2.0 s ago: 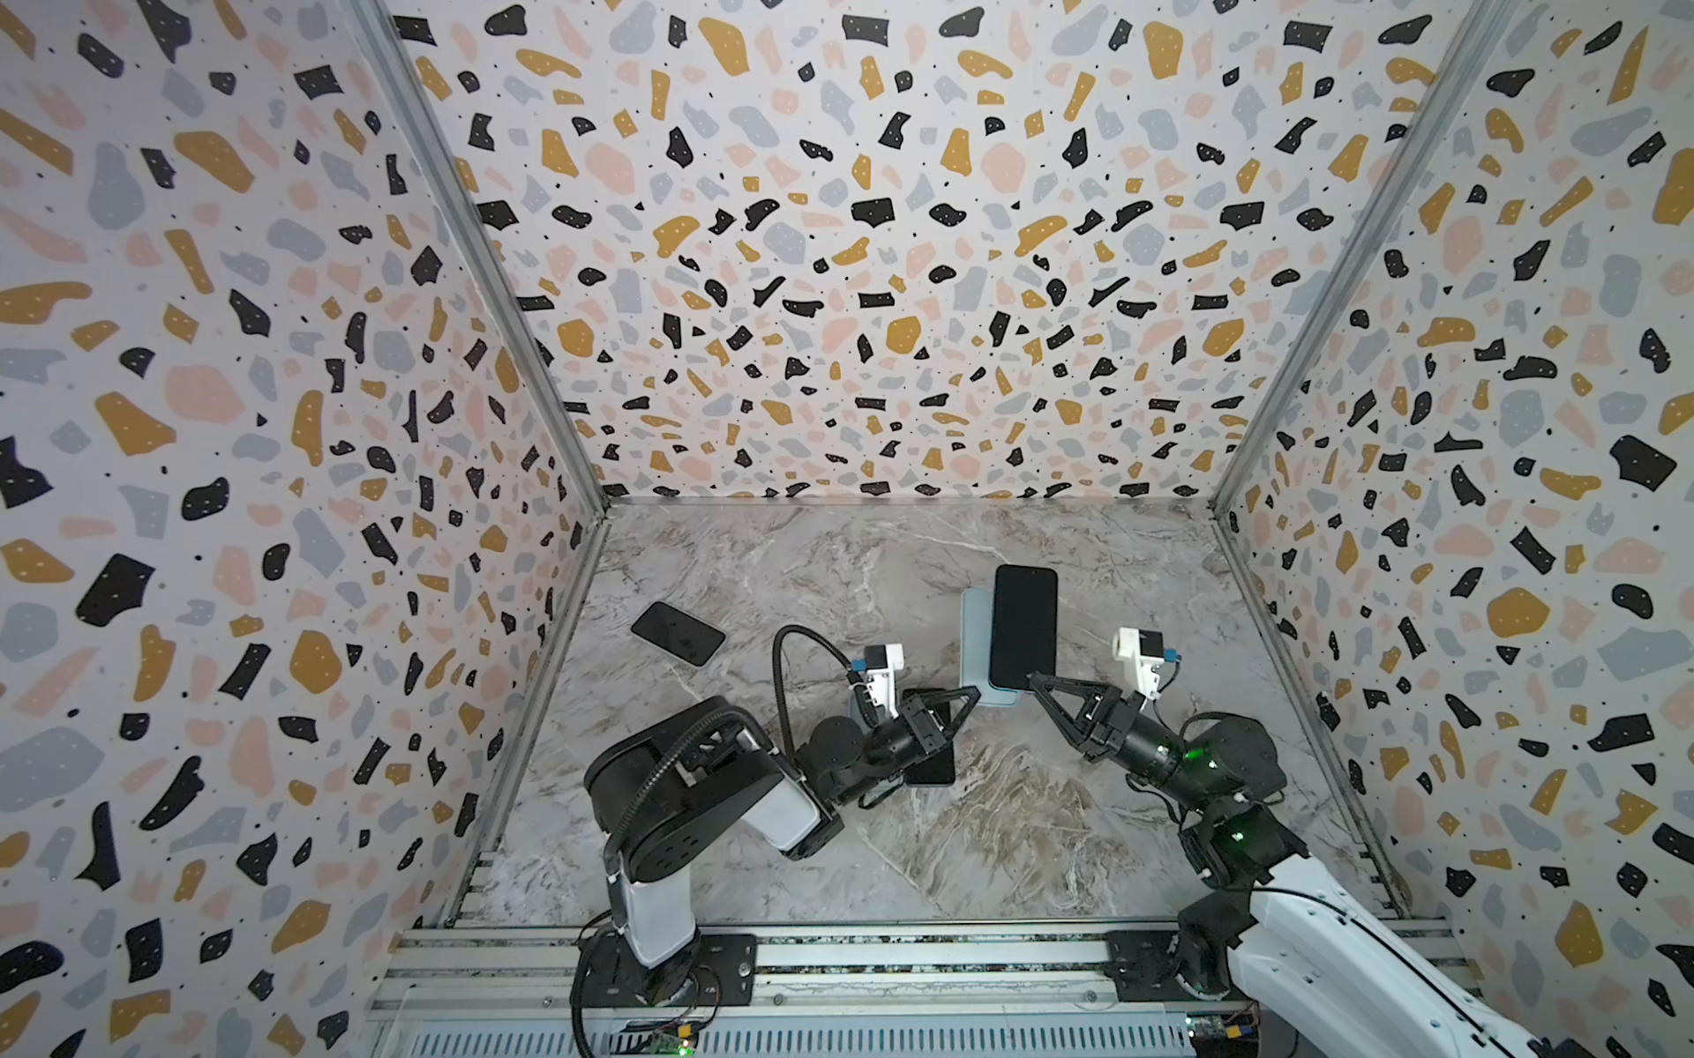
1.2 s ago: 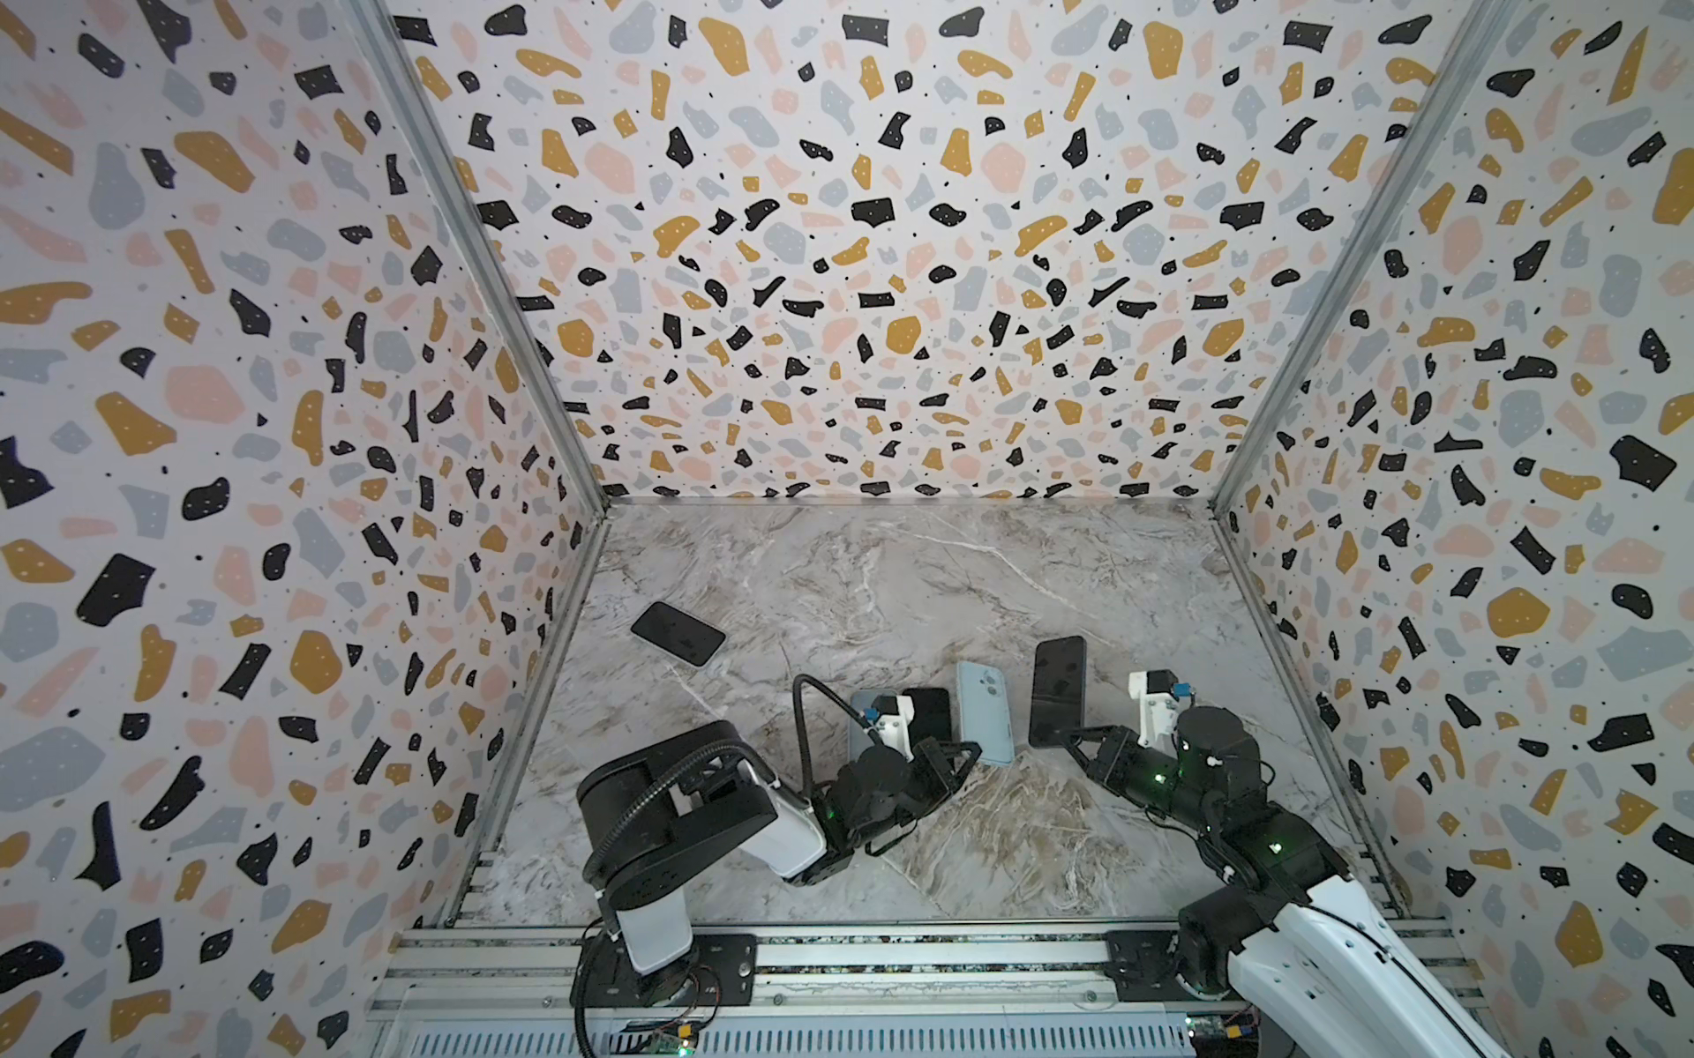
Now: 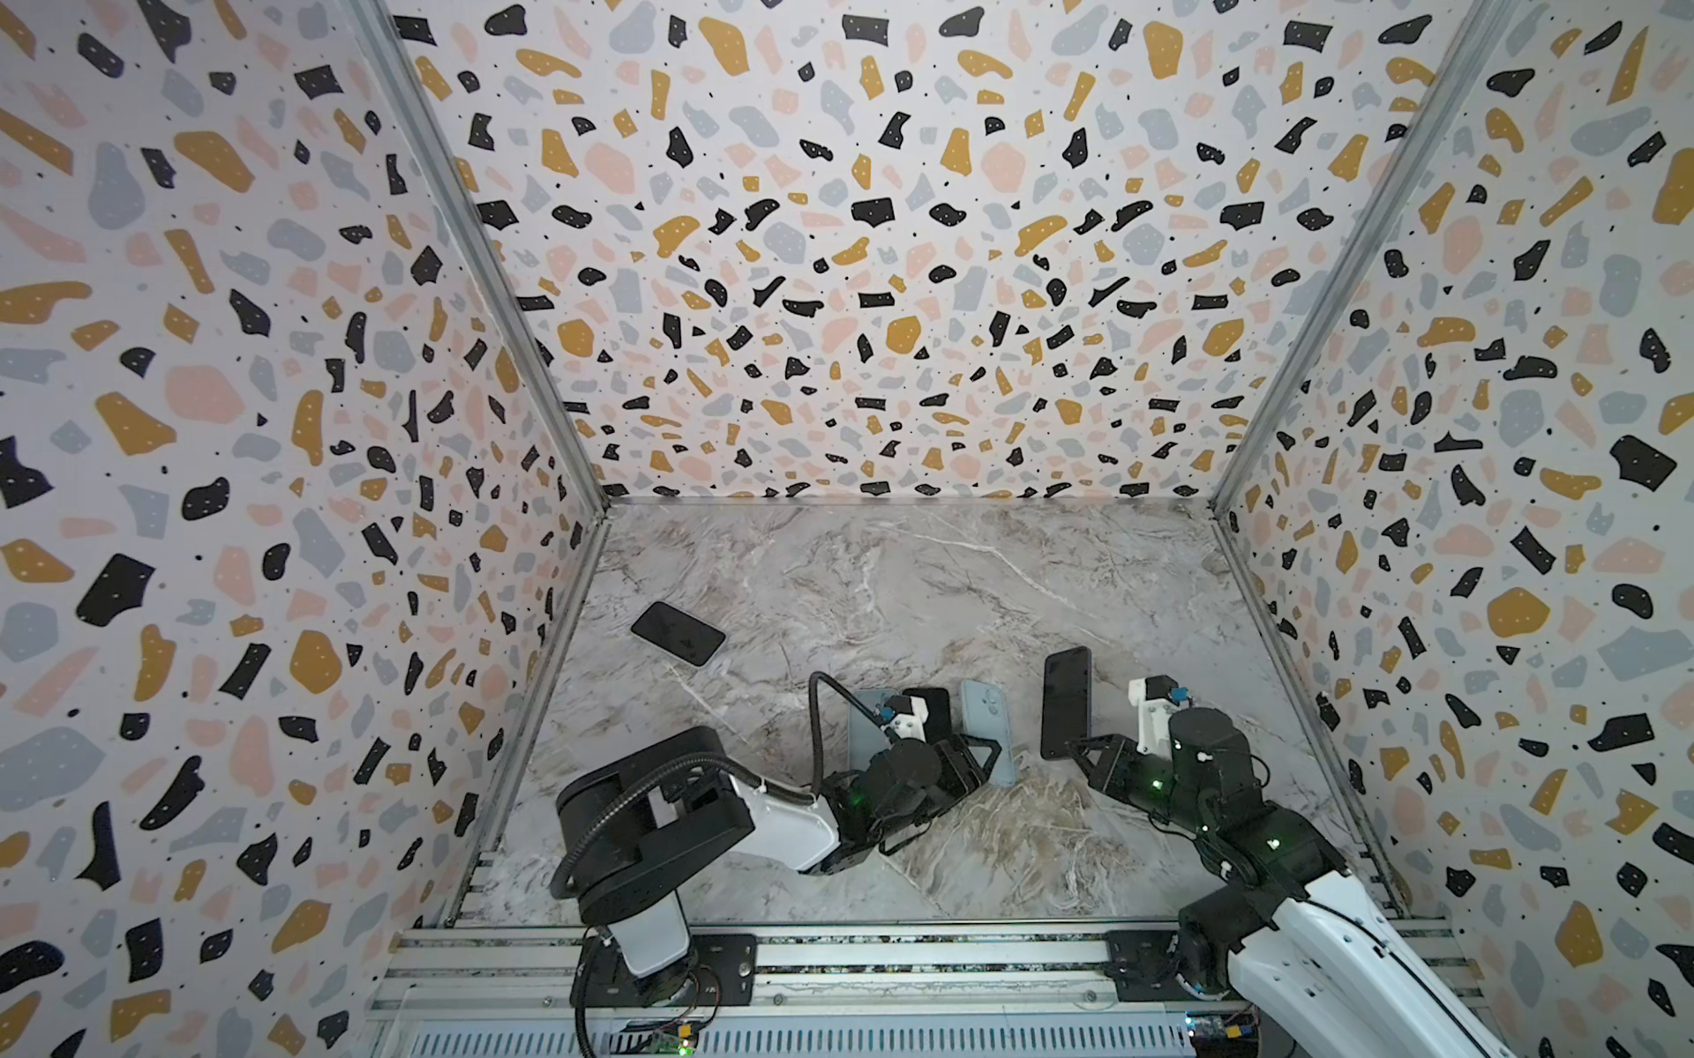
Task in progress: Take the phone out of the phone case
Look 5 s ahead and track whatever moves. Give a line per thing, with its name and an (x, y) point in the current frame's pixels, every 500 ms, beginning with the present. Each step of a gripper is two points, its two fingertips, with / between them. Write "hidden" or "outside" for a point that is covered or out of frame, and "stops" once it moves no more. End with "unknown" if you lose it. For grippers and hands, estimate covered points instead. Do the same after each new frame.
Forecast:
black phone: (1064, 704) (1059, 718) (1042, 728) (1033, 732) (1023, 729) (1011, 727) (990, 728) (958, 730) stops
light blue phone case: (985, 733) (982, 738) (982, 738) (981, 738) (975, 736) (969, 735) (945, 733) (913, 735) (900, 738) stops
black phone: (929, 735) (929, 735) (929, 735) (928, 735) (922, 734) (916, 733) (892, 734) (860, 738) stops
light blue phone case: (873, 738) (873, 738) (873, 738) (873, 738) (870, 738) (863, 735) (841, 737) (807, 741) stops
robot's left gripper: (970, 769)/(998, 748) (955, 770)/(992, 747) (924, 693)/(981, 679) (840, 668)/(914, 663) (803, 667)/(878, 659) (792, 678)/(867, 669) (784, 680)/(858, 670) (769, 685)/(842, 671) stops
robot's right gripper: (1068, 746)/(1072, 748) (1063, 759)/(1067, 761) (1049, 771)/(1054, 773) (1042, 773)/(1047, 774) (1030, 771)/(1035, 772) (1020, 768)/(1024, 769) (1002, 769)/(1006, 770) (969, 769)/(973, 770) (955, 771)/(959, 772) stops

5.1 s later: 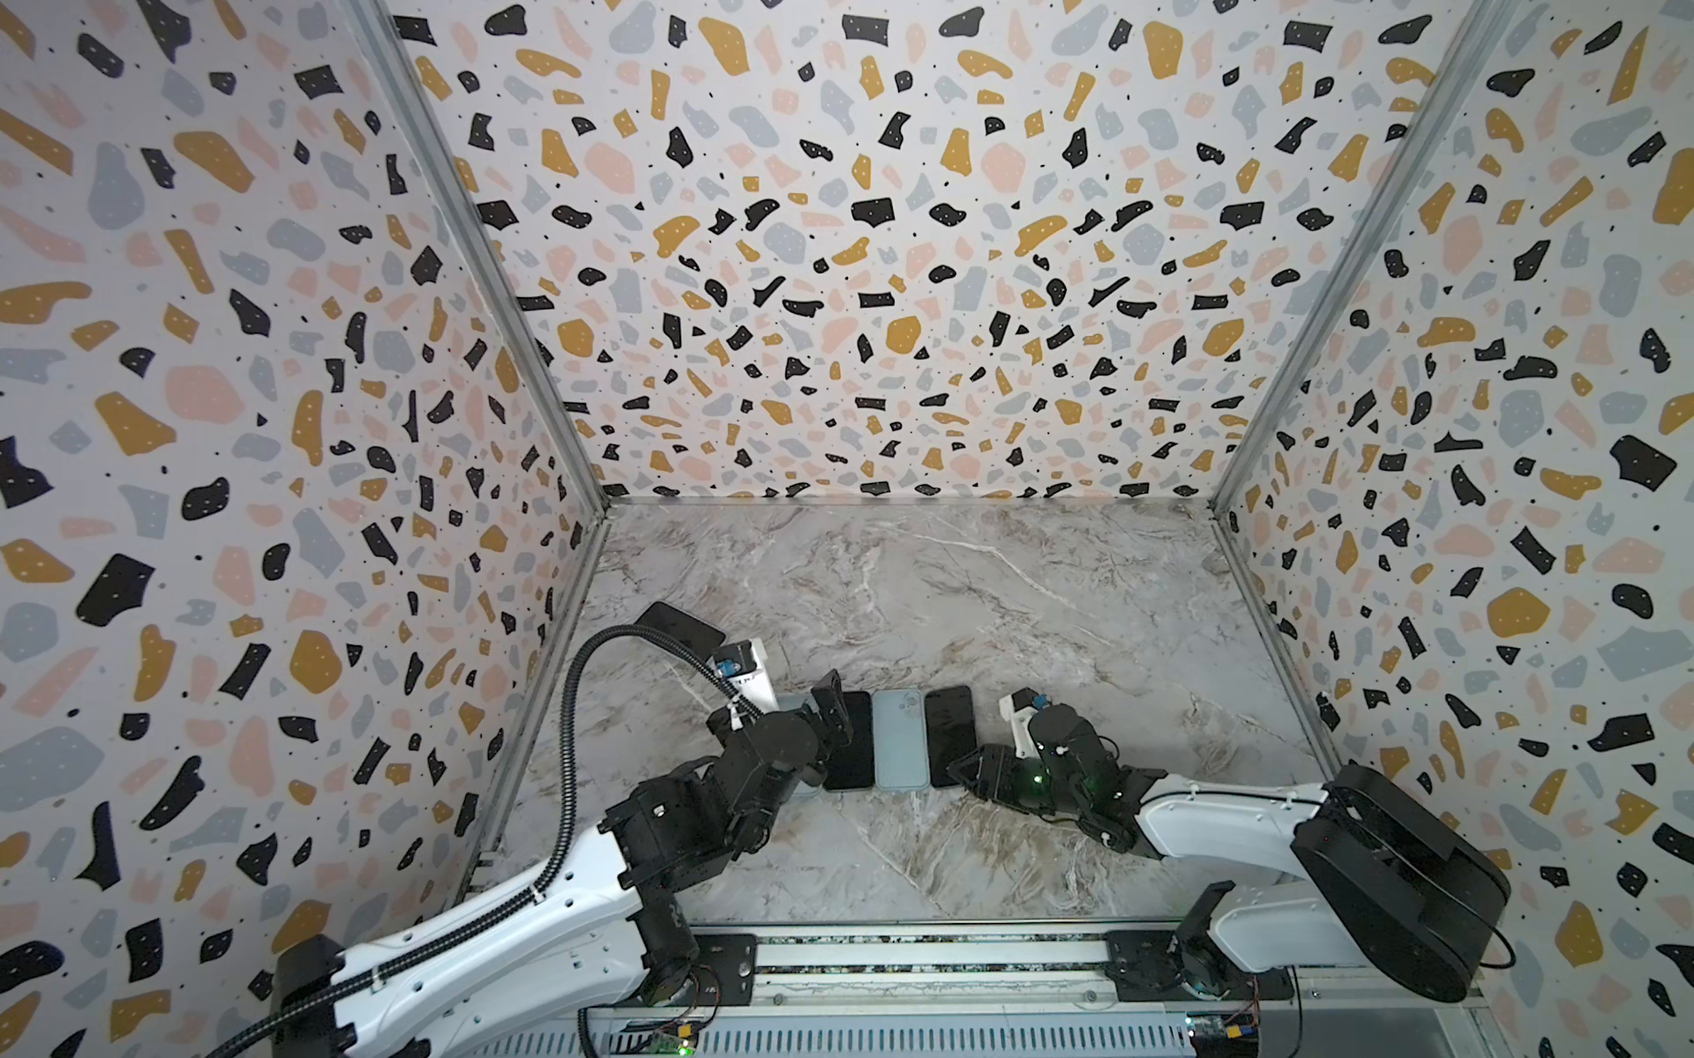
robot's left gripper: (761, 692)/(833, 674) (745, 696)/(813, 672) (691, 692)/(755, 656) (665, 679)/(714, 629) (672, 659)/(716, 610) (685, 681)/(727, 634) (687, 685)/(730, 639) (688, 677)/(730, 632) (684, 672)/(726, 630) (672, 669)/(713, 628) (667, 663)/(703, 625)
robot's right gripper: (950, 771)/(972, 780) (946, 766)/(982, 778) (952, 758)/(999, 768) (965, 738)/(1017, 736) stops

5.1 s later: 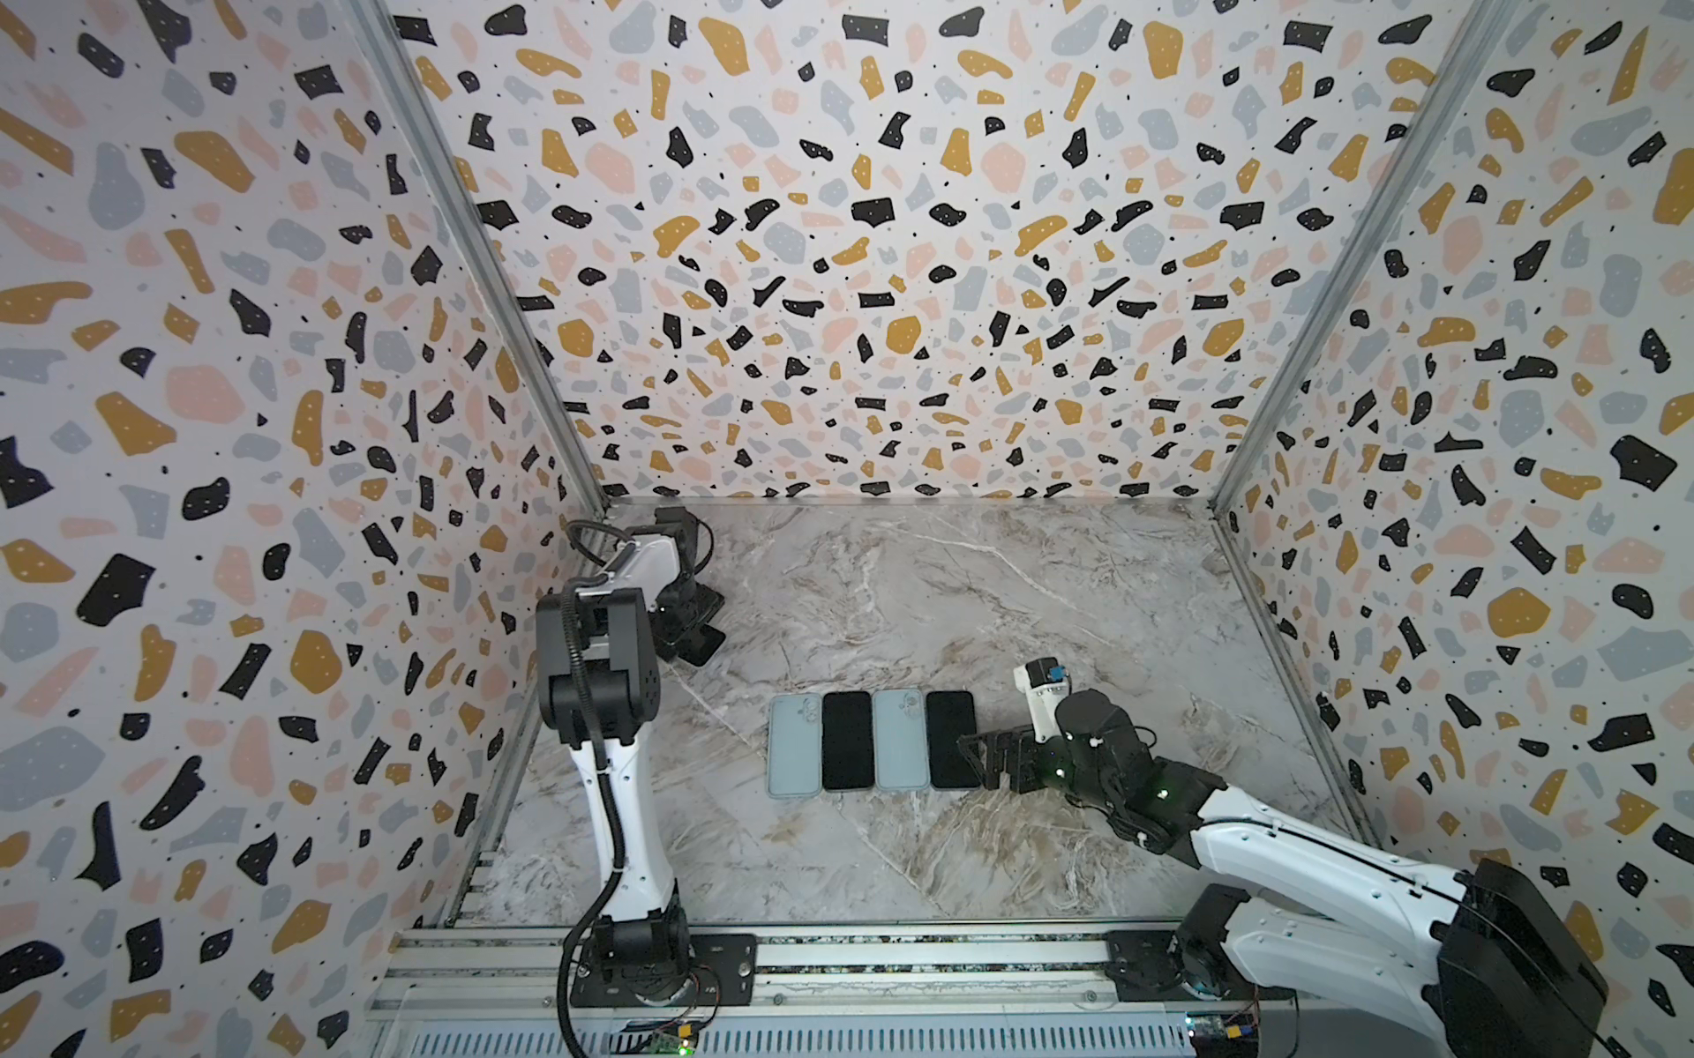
black phone in pale case: (678, 632) (678, 632) (703, 638) (740, 640) (818, 651) (871, 664) (880, 668) (890, 669) (908, 660) (949, 633) (958, 633)
robot's left gripper: (668, 661)/(703, 625) (671, 660)/(702, 627) (681, 680)/(712, 645) (731, 660)/(764, 625) (808, 663)/(846, 631) (854, 676)/(895, 648) (866, 682)/(907, 655) (877, 683)/(917, 656) (888, 682)/(934, 652) (909, 639)/(943, 625) (933, 625)/(934, 613)
robot's right gripper: (960, 744)/(1011, 735) (960, 744)/(1011, 735) (954, 737)/(1002, 726) (926, 722)/(966, 708) (894, 703)/(926, 695) (882, 694)/(908, 691) (896, 678)/(912, 679) (904, 676)/(911, 677) (921, 677)/(925, 678) (973, 646)/(975, 647) (982, 651)/(983, 652)

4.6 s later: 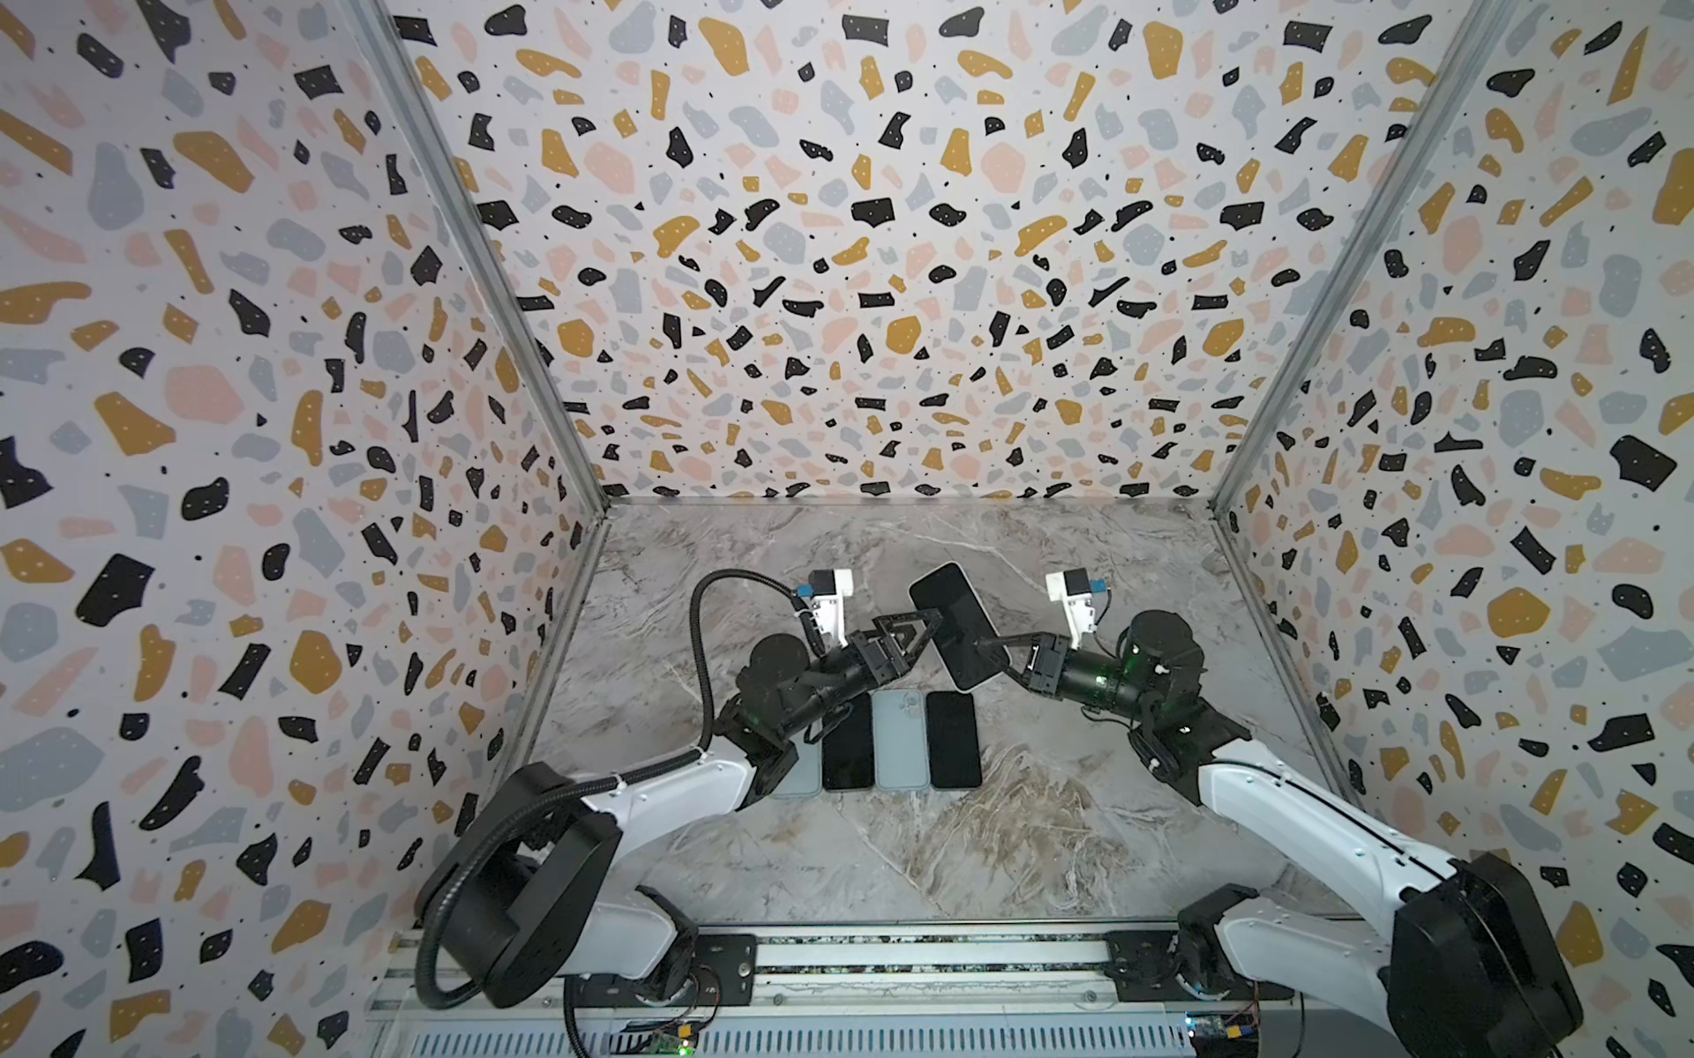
black phone in pale case: (958, 627) (958, 635) (959, 633) (960, 630) (931, 598) (905, 577) (916, 581) stops
robot's left gripper: (912, 628)/(937, 616) (936, 630)/(936, 616) (938, 629)/(937, 621) (939, 623)/(939, 621) (907, 584)/(907, 584) (873, 567)/(873, 568) (886, 575)/(886, 576) stops
robot's right gripper: (978, 647)/(979, 648) (981, 653)/(983, 654) (981, 654)/(982, 656) (982, 654)/(983, 655) (1003, 658)/(1003, 650) (992, 714)/(978, 680) (965, 700)/(955, 674) (950, 680)/(945, 666) stops

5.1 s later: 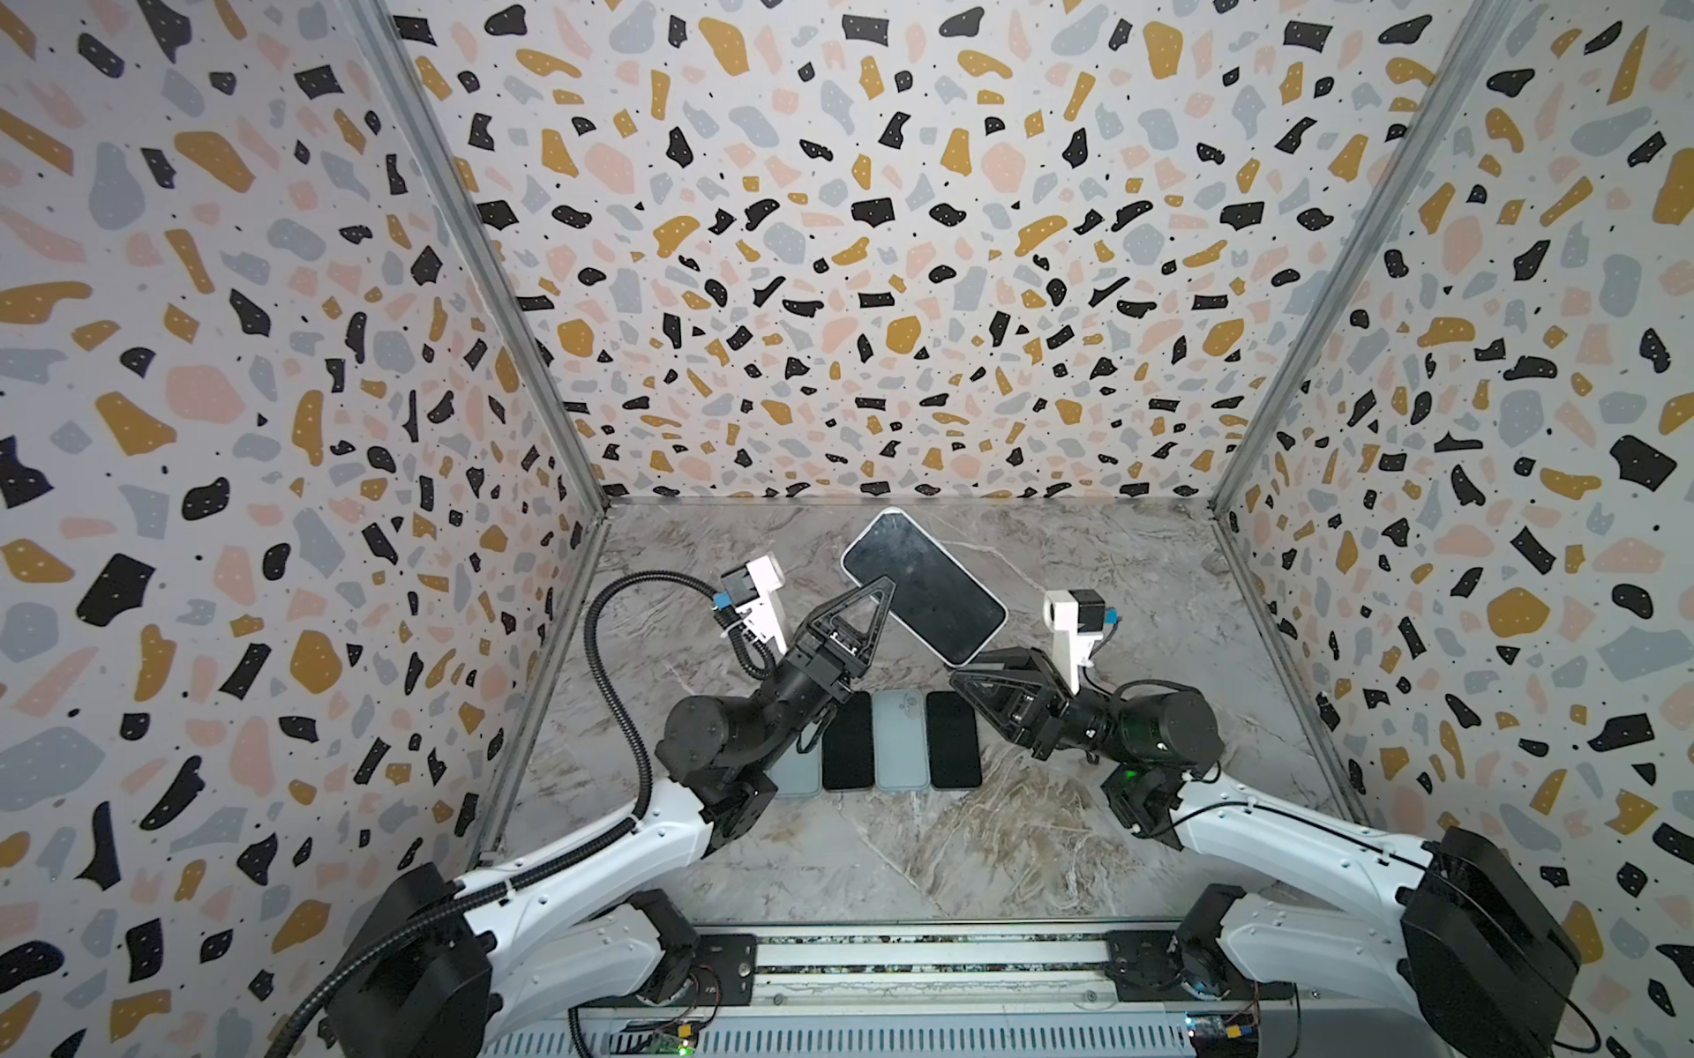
black phone in pale case: (924, 587) (924, 587) (932, 587) (937, 582) (952, 590) (972, 607) (993, 624) stops
robot's left gripper: (889, 577)/(889, 579) (890, 579)/(890, 581) (900, 576)/(900, 577) (908, 570)/(908, 570) (918, 569)/(919, 568) (937, 588)/(938, 588) (966, 603)/(967, 604) stops
robot's right gripper: (953, 676)/(947, 662) (950, 669)/(948, 664) (948, 672)/(947, 666) (950, 664)/(951, 658) (954, 652)/(957, 646) (997, 681)/(1014, 652) (1066, 661)/(1070, 638) (1063, 677)/(1060, 662) stops

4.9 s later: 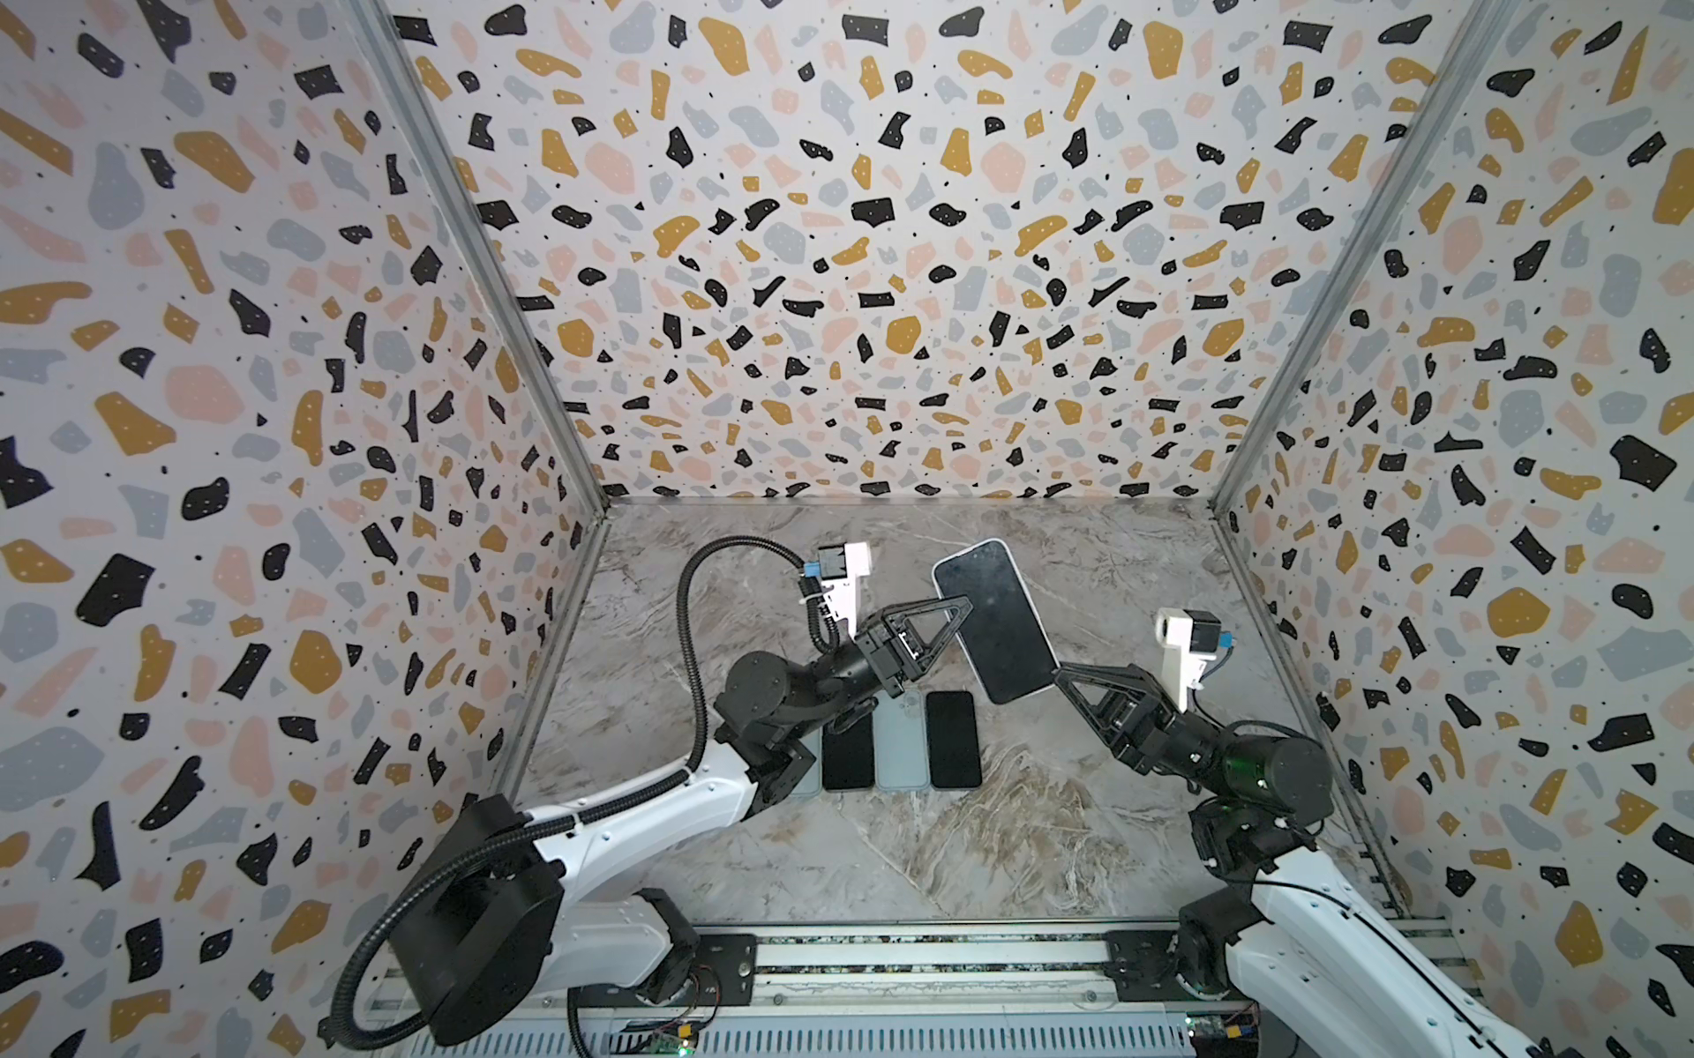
black phone in pale case: (995, 622) (995, 622) (998, 622) (996, 617) (997, 615) (1005, 617) (1014, 619) (1015, 618) (1027, 604) (1053, 554) (1080, 505)
robot's left gripper: (968, 600)/(968, 601) (969, 599)/(969, 601) (971, 598)/(970, 600) (971, 590)/(970, 591) (972, 590)/(971, 591) (976, 589)/(974, 590) (983, 588)/(980, 589) (985, 587)/(983, 589) (994, 584)/(993, 586) (1015, 579)/(1013, 581) (1062, 470)/(1059, 471)
robot's right gripper: (1057, 674)/(1055, 670) (1053, 677)/(1051, 671) (1058, 685)/(1055, 678) (1052, 678)/(1049, 672) (1054, 680)/(1051, 672) (1057, 684)/(1053, 674) (1038, 676)/(1033, 664) (1073, 717)/(1053, 678) (1100, 754)/(1071, 689) (1084, 703)/(1065, 649) (1138, 590)/(1128, 547)

